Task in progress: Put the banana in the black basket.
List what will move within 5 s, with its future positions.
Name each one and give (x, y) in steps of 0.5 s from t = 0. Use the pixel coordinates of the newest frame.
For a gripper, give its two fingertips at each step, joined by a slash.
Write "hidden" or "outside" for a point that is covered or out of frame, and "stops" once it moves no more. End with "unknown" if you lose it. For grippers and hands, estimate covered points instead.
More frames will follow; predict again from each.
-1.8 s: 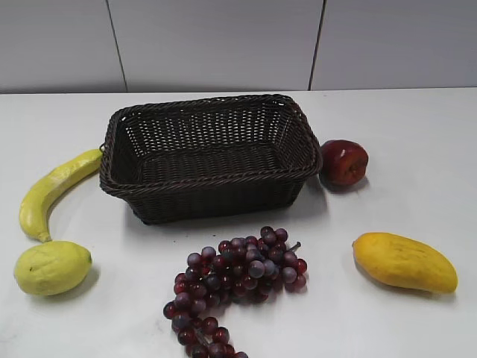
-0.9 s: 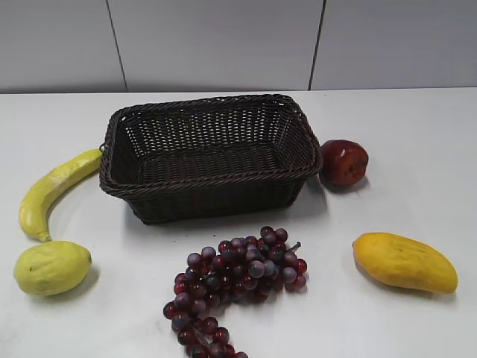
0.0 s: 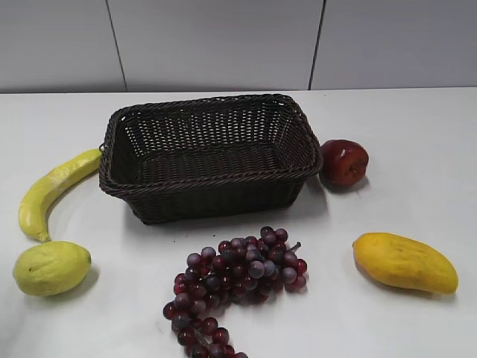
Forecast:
yellow banana: (54, 188) (54, 188) (54, 188) (54, 188) (52, 176) (51, 154) (103, 79) (162, 30) (198, 102) (201, 152) (200, 154)
robot's left gripper: outside outside/(21, 145) (14, 181)/(54, 192) (28, 192)/(64, 203) (37, 198)/(56, 203) (24, 167)/(44, 173) (28, 30)/(50, 37) (147, 24)/(165, 39) (188, 109)/(201, 125) (180, 119)/(199, 144) (130, 30)/(166, 61)

